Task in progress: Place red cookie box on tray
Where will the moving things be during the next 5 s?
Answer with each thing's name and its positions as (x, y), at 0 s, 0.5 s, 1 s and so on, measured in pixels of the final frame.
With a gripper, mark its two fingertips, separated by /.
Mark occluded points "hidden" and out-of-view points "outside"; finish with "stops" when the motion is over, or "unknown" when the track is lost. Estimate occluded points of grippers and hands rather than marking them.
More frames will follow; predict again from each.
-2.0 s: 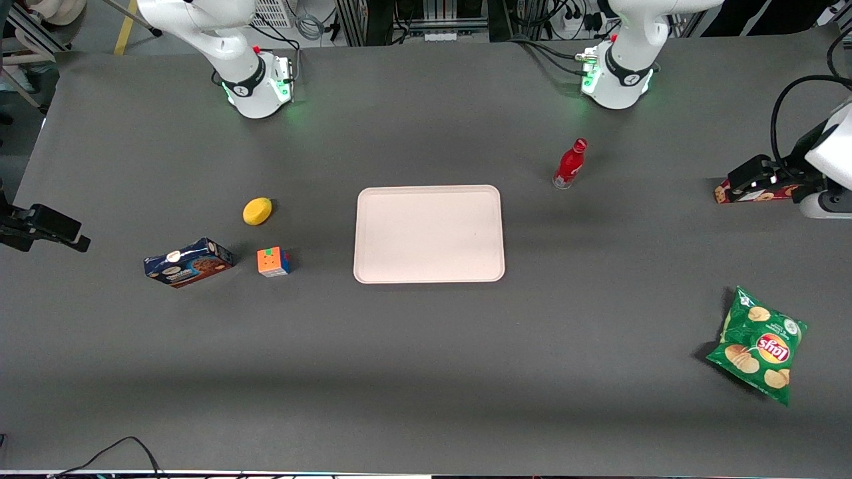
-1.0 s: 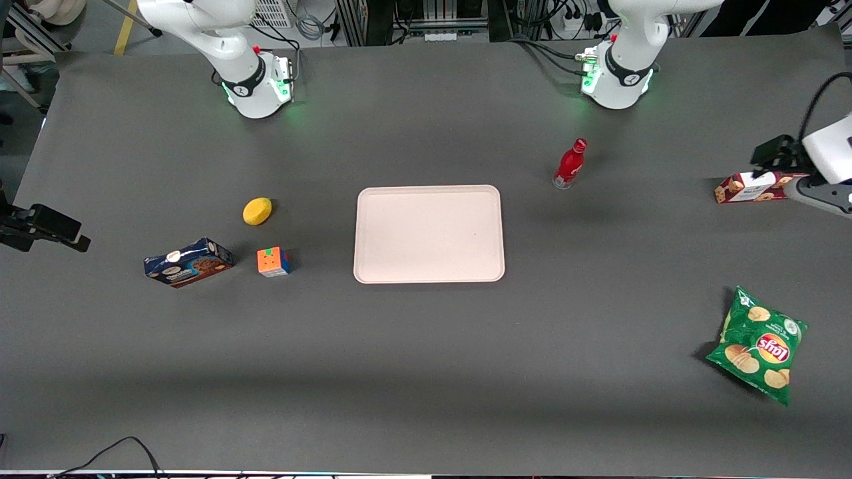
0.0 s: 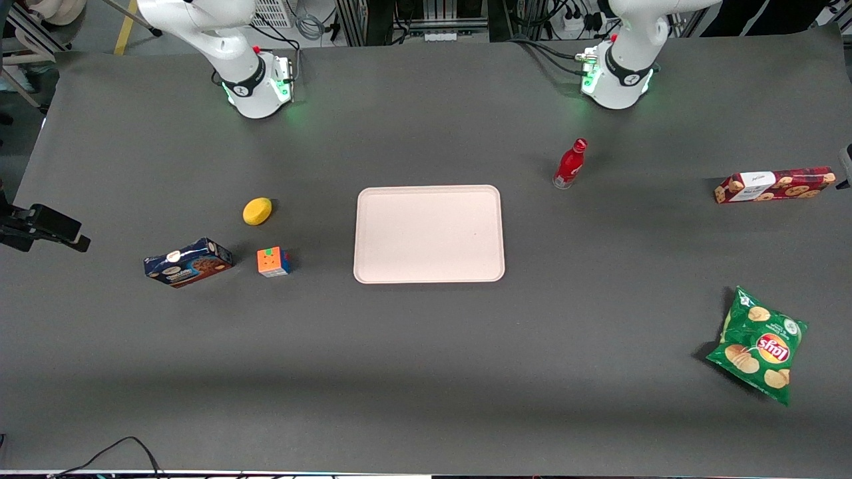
gripper: (845, 188)/outside outside (841, 149)/outside (822, 144)/(834, 179) (805, 139)/(819, 171) (788, 141)/(803, 171) (780, 147)/(794, 177) (783, 158)/(798, 188) (776, 159)/(791, 189) (770, 162)/(785, 191) (767, 170)/(777, 191)

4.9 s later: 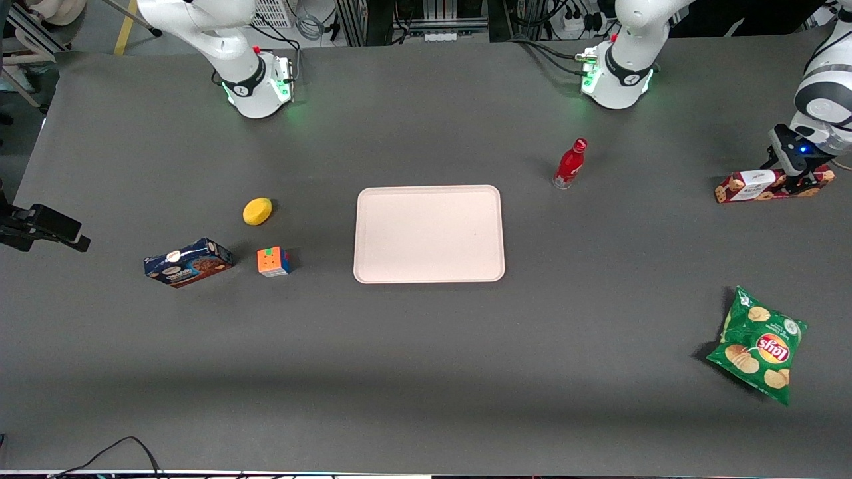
red cookie box: (775, 185) (780, 188) (807, 207) (847, 231) (840, 258) (789, 272) (693, 263) (599, 238) (518, 209) (485, 203) (475, 219)
gripper: (767, 168)/(779, 191) (778, 186)/(782, 194) (810, 205)/(814, 212) outside outside (800, 250)/(811, 258) (700, 240)/(711, 246) (593, 212)/(604, 214) (503, 180)/(514, 180) (468, 182)/(478, 181) (467, 215)/(475, 214)

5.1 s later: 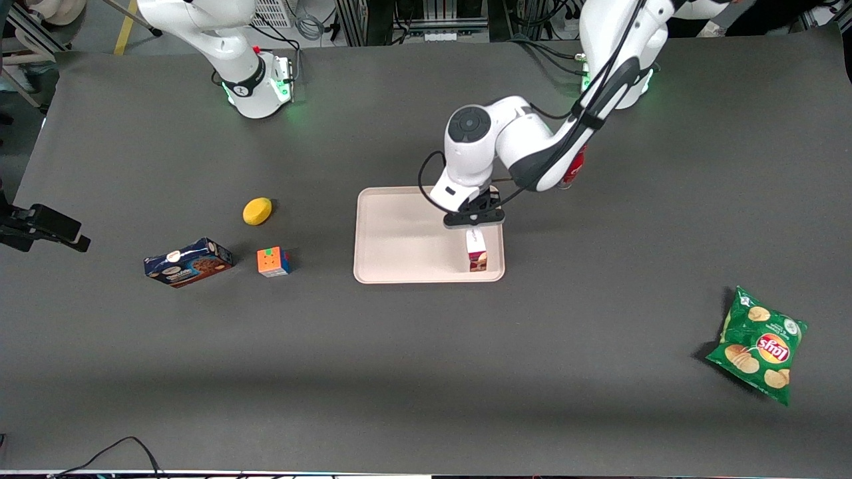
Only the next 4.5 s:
gripper: (466, 219)/(474, 219) (465, 227)/(473, 226) (464, 226)/(473, 225) (453, 225)/(483, 223) (456, 229)/(492, 226) (488, 211)/(532, 216) (618, 216)/(673, 228) (706, 219)/(765, 233) (696, 219)/(752, 230) (702, 220)/(756, 230)

